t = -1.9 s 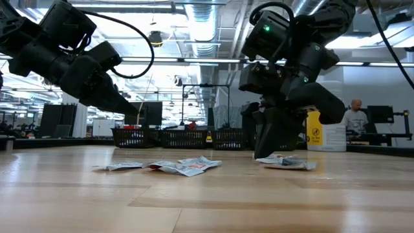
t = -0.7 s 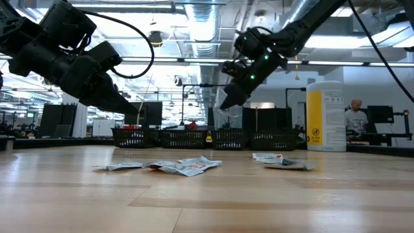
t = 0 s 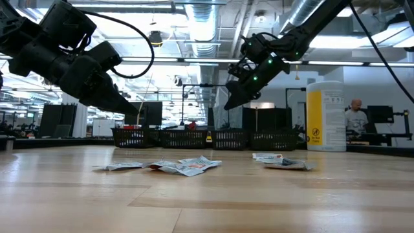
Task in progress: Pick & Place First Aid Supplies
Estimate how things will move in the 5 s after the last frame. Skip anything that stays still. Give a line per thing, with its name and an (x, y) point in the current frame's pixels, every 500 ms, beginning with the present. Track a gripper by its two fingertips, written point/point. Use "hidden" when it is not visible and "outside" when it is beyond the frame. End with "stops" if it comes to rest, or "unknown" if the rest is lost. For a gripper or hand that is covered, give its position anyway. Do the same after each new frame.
white first aid packet: (281, 161) (281, 161) (281, 161) (281, 161) (281, 161) (281, 161) (281, 161) (280, 161) (275, 160) (268, 157) (255, 145)
white and orange first aid packet: (290, 166) (290, 166) (290, 166) (290, 166) (290, 166) (290, 166) (290, 166) (290, 166) (287, 166) (277, 164) (274, 164)
robot's right gripper: (225, 109)/(226, 108) (218, 105)/(220, 105) (222, 120)/(220, 121) (272, 145)/(265, 146) (284, 151)/(277, 151) (285, 153)/(275, 152) (284, 153)/(274, 150) (280, 153)/(269, 150) (274, 167)/(266, 165) (265, 164)/(265, 163) (255, 146)/(255, 146)

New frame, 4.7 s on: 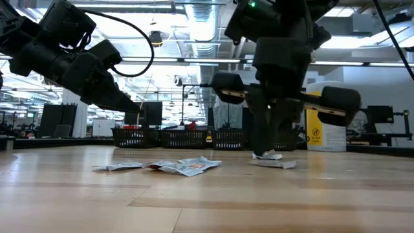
white first aid packet: (265, 155) (248, 138) (230, 122) (223, 107) (225, 107) hidden hidden hidden hidden hidden hidden
robot's right gripper: (260, 155)/(259, 155) (253, 137)/(253, 137) (226, 120)/(226, 120) (219, 106)/(219, 106) (222, 105)/(222, 105) (222, 105)/(222, 105) (223, 105)/(223, 105) (223, 106)/(222, 105) (217, 104)/(216, 103) (220, 120)/(216, 119) (291, 137)/(281, 139)

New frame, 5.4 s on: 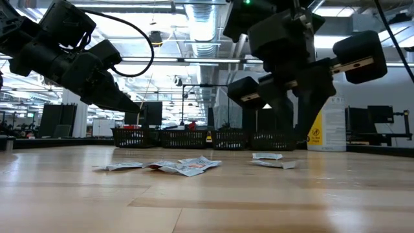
white and orange first aid packet: (274, 164) (274, 164) (266, 161) (262, 163) (262, 163) (263, 161) (252, 158) (218, 116) (199, 58) (188, 81) (206, 107)
robot's right gripper: (303, 137)/(292, 139) (302, 142)/(290, 143) (302, 161)/(291, 161) (297, 156)/(285, 156) (287, 153)/(276, 153) (293, 167)/(282, 166) (278, 166)/(277, 166) (230, 112)/(230, 112) (213, 27)/(212, 27) (196, 65)/(196, 65) (210, 108)/(210, 108)

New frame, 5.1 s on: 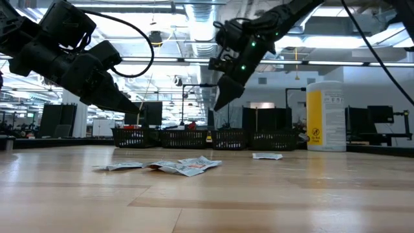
white and orange first aid packet: (211, 111) (222, 118) hidden hidden hidden hidden hidden hidden hidden hidden hidden
robot's left gripper: (138, 110)/(137, 109) (138, 110)/(137, 109) (138, 110)/(137, 108) (138, 110)/(137, 108) (133, 106)/(130, 103) (133, 99)/(128, 95) (149, 140)/(140, 141) (139, 138)/(128, 136) (133, 127)/(104, 129) (124, 157)/(93, 163) (115, 160)/(106, 162)
robot's right gripper: (215, 109)/(215, 109) (224, 114)/(225, 113) (218, 112)/(219, 111) (199, 95)/(197, 97) (208, 91)/(203, 93) (244, 122)/(238, 124) (245, 137)/(239, 139) (243, 136)/(237, 138) (249, 136)/(241, 138) stops

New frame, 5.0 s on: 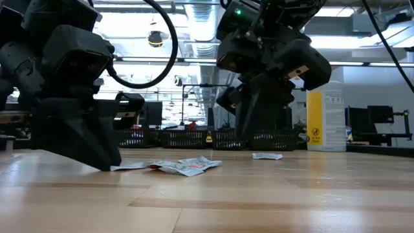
white and orange first aid packet: (127, 166) (144, 148) (159, 95) (162, 90) (170, 95) (173, 95) (175, 96) (177, 96) (179, 98) hidden hidden
robot's left gripper: (115, 160)/(106, 162) (120, 152)/(120, 152) (142, 71)/(142, 71) (145, 63)/(145, 63) (159, 70)/(159, 70) (163, 72)/(162, 72) (168, 72)/(168, 72) (174, 72)/(172, 72) (170, 69)/(170, 71) (151, 108)/(150, 109) (151, 123)/(150, 123)
robot's right gripper: (247, 135)/(240, 137) (239, 131)/(232, 133) (233, 128)/(227, 130) (208, 119)/(203, 119) (194, 111)/(188, 109) (188, 103)/(178, 98) (182, 99)/(180, 98) (182, 100)/(182, 100) (183, 104)/(183, 104) (210, 111)/(210, 111) (221, 117)/(223, 116)

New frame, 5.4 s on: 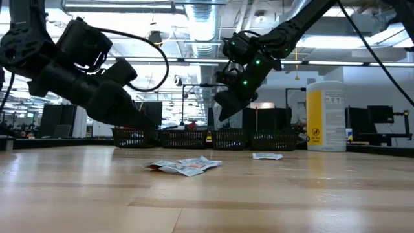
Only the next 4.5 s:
white and orange first aid packet: (175, 168) (175, 168) (175, 168) (175, 168) (173, 168) (165, 168) (159, 167) stops
white and orange first aid packet: (200, 163) (200, 163) (200, 163) (200, 163) (198, 163) (188, 163) (180, 162) stops
robot's left gripper: (157, 127)/(157, 126) (164, 118)/(164, 115) (163, 112)/(159, 105) (177, 108)/(170, 100) (186, 144)/(183, 138) (190, 142)/(188, 136) (190, 142)/(188, 136) (189, 143)/(187, 136) (193, 116)/(191, 106) (178, 92)/(169, 80)
robot's right gripper: (220, 120)/(225, 117) (198, 116)/(199, 114) (189, 112)/(188, 111) (218, 132)/(214, 128) (221, 160)/(219, 155) (214, 196)/(213, 194) (217, 170)/(217, 170) (211, 148)/(210, 147) (203, 142)/(198, 137) (192, 130)/(187, 126)

